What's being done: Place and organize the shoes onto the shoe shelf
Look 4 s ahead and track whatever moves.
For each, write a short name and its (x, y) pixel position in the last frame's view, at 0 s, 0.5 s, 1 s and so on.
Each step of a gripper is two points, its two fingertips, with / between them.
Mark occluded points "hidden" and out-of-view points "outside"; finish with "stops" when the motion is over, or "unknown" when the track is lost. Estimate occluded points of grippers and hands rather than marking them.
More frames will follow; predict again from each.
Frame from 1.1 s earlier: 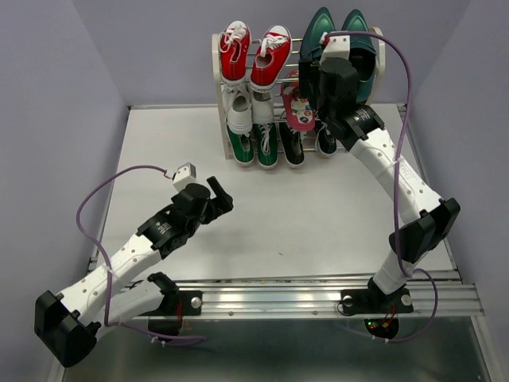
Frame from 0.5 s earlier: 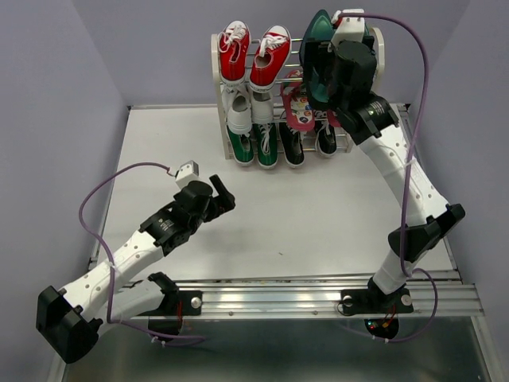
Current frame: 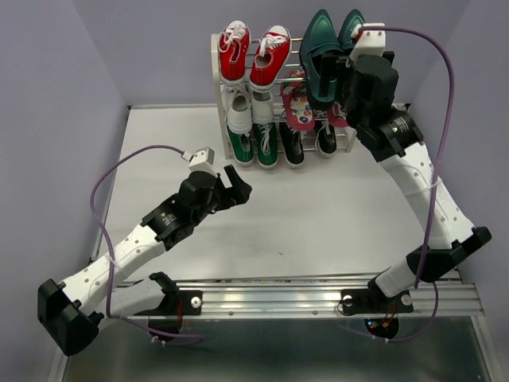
green loafer: (357, 56) (357, 56) (357, 57) (356, 56) (354, 50) stops
robot's left gripper: (226, 193)/(250, 188) (277, 173)/(303, 177) (317, 139)/(333, 140) (322, 119)/(335, 120) (316, 91)/(330, 91) (315, 86)/(330, 86) (306, 91)/(333, 91) (315, 91)/(348, 95) (214, 190)/(241, 184)
robot's right gripper: (330, 71)/(368, 71) (351, 88)/(388, 91) (349, 84)/(379, 84) (355, 80)/(364, 80) (355, 59)/(364, 59) (349, 59)/(358, 57) (346, 71)/(381, 65) (371, 59)/(411, 58) (363, 168)/(392, 178)

